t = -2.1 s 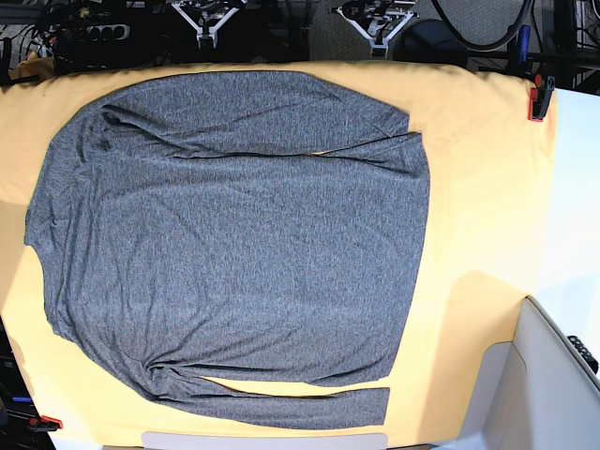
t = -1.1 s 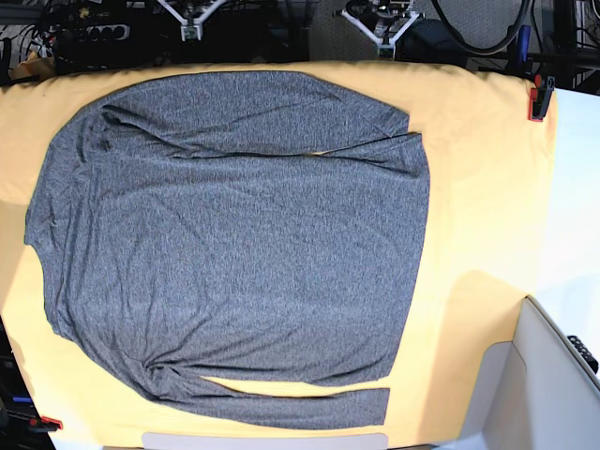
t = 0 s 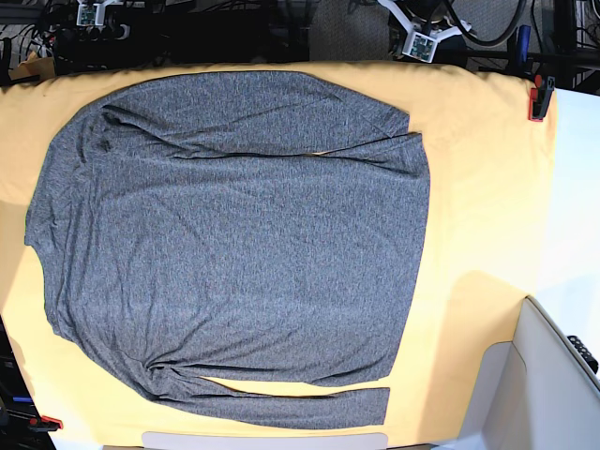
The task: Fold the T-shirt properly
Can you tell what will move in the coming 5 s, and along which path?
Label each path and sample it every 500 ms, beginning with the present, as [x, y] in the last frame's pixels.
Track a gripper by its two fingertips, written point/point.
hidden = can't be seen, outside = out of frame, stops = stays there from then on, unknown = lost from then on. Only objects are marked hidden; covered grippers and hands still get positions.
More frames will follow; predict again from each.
robot's left gripper: [397, 45]/[393, 44] [370, 63]/[353, 55] [392, 90]/[378, 87] [422, 122]/[412, 119] [420, 119]/[410, 116] [420, 119]/[410, 116] [420, 119]/[410, 116] [426, 123]/[417, 122] [423, 113]/[412, 116] [421, 118]/[412, 123] [400, 114]/[391, 119]
robot's right gripper: [116, 26]/[115, 26] [124, 82]/[109, 79] [104, 98]/[94, 91] [84, 108]/[81, 98] [86, 113]/[85, 99] [98, 116]/[101, 103] [110, 121]/[113, 108] [122, 111]/[123, 107] stops

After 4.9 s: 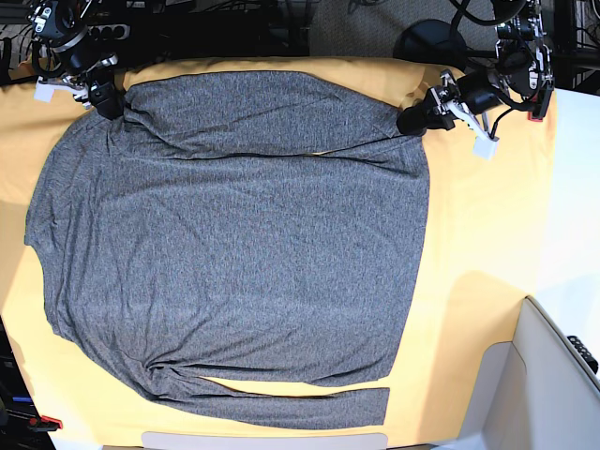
grey long-sleeved T-shirt: [231, 244] [231, 244] [231, 244] [231, 244] [231, 248] [231, 267] [232, 278] stops
robot's left gripper: [400, 115]/[391, 119] [379, 107]/[368, 109] [370, 111]/[368, 111] [368, 117]/[367, 117] [362, 122]/[361, 121] [361, 156]/[360, 155] [373, 211]/[372, 211] [386, 196]/[377, 197] [398, 188]/[387, 189] [397, 180]/[386, 181] [400, 180]/[389, 181]
robot's right gripper: [126, 112]/[126, 108] [126, 112]/[126, 108] [126, 110]/[126, 107] [124, 106]/[124, 105] [115, 105]/[115, 104] [99, 169]/[99, 168] [113, 219]/[112, 218] [123, 212]/[118, 203] [80, 219]/[73, 204] [62, 188]/[61, 169] [60, 190]/[61, 173]

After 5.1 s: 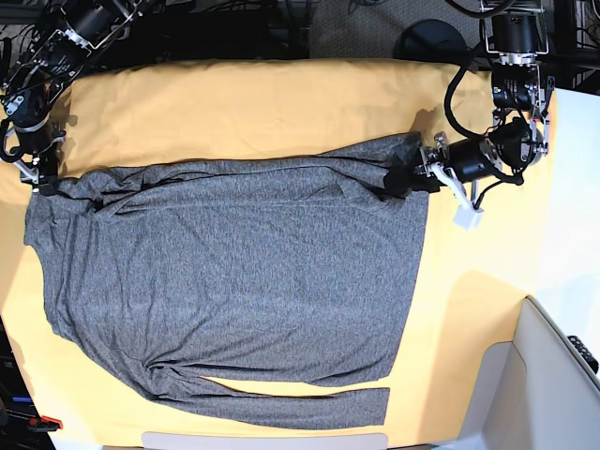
grey long-sleeved T-shirt: [232, 280] [232, 280] [232, 280] [232, 280] [232, 280] [232, 280] [233, 280] [233, 282] [232, 294] [234, 306] [236, 314]
robot's left gripper: [400, 180]/[389, 181] [400, 181]/[389, 182] [400, 181]/[389, 182] [431, 166]/[421, 170] [432, 141]/[422, 145] [407, 134]/[398, 138] [407, 147]/[407, 147] [416, 171]/[415, 171] [419, 232]/[418, 232] [428, 250]/[427, 251] [436, 256]/[436, 257]
robot's right gripper: [56, 192]/[58, 174] [54, 205]/[56, 187] [67, 214]/[67, 196] [75, 202]/[75, 198] [76, 201]/[76, 197] [77, 200]/[77, 196] [87, 198]/[87, 195] [83, 197]/[82, 194] [100, 261]/[99, 258] [82, 261]/[80, 258] [80, 268]/[78, 265]

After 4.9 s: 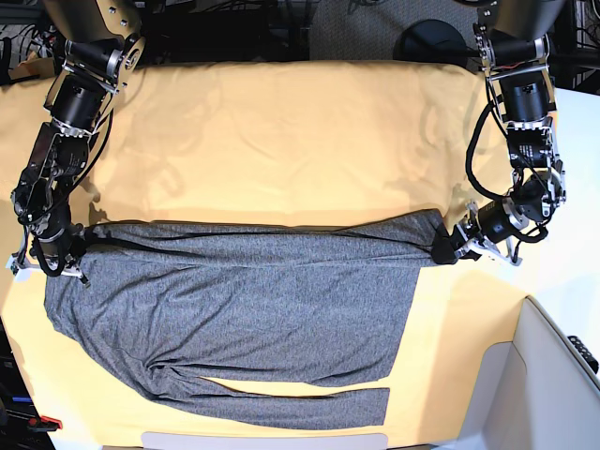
robot's left gripper: [436, 256]/[436, 257] [428, 245]/[418, 252] [421, 239]/[411, 245] [420, 231]/[410, 237] [419, 225]/[409, 231] [421, 225]/[410, 231] [444, 230]/[434, 236] [452, 214]/[442, 220] [433, 189]/[424, 195] [405, 202]/[399, 210] [407, 201]/[400, 213]
robot's right gripper: [79, 267]/[78, 264] [86, 275]/[72, 254] [69, 265]/[58, 240] [66, 237]/[68, 210] [68, 258]/[72, 232] [64, 253]/[66, 238] [76, 247]/[76, 244] stops

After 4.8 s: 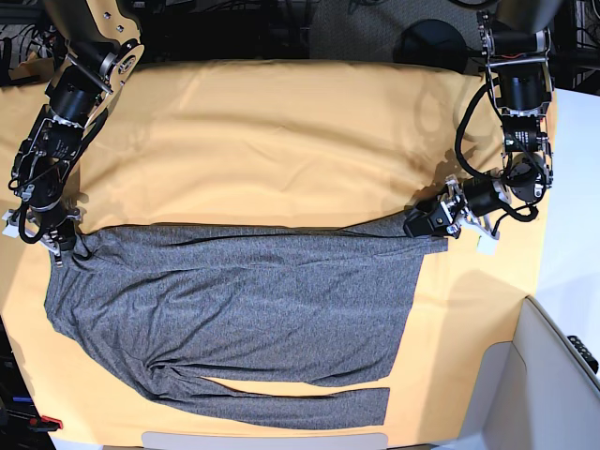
grey long-sleeved T-shirt: [236, 314] [236, 314] [236, 314] [236, 314] [236, 314] [236, 314] [236, 314] [242, 305] [246, 278] [244, 243] [242, 221]
robot's left gripper: [407, 208]/[402, 218] [407, 193]/[397, 204] [410, 189]/[401, 202] [423, 200]/[419, 218] [403, 218]/[394, 235] [400, 229]/[392, 247] [399, 230]/[398, 232] [407, 221]/[406, 223] [418, 176]/[417, 177] [419, 144]/[418, 145] [431, 112]/[430, 113]
robot's right gripper: [78, 243]/[78, 241] [78, 243]/[78, 241] [78, 241]/[77, 239] [78, 241]/[78, 238] [77, 241]/[77, 238] [78, 241]/[77, 238] [79, 235]/[79, 233] [77, 226]/[77, 224] [66, 190]/[65, 188] [51, 151]/[50, 149] [48, 128]/[48, 126]

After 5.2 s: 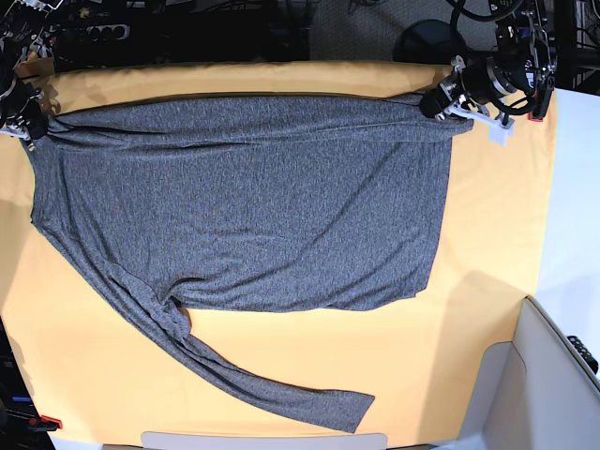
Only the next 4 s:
robot's left gripper: [427, 106]/[425, 107] [421, 97]/[420, 98] [421, 97]/[420, 98] [421, 97]/[420, 98] [421, 97]/[419, 98] [421, 96]/[418, 98] [420, 90]/[410, 98] [428, 88]/[416, 96] [440, 91]/[424, 101]
robot's right gripper: [48, 126]/[48, 125] [48, 119]/[48, 118] [51, 117]/[50, 115] [51, 116]/[50, 114] [55, 122]/[50, 110] [50, 107]/[42, 89] [25, 63]/[17, 41] [23, 79]/[13, 57] [16, 95]/[5, 74]

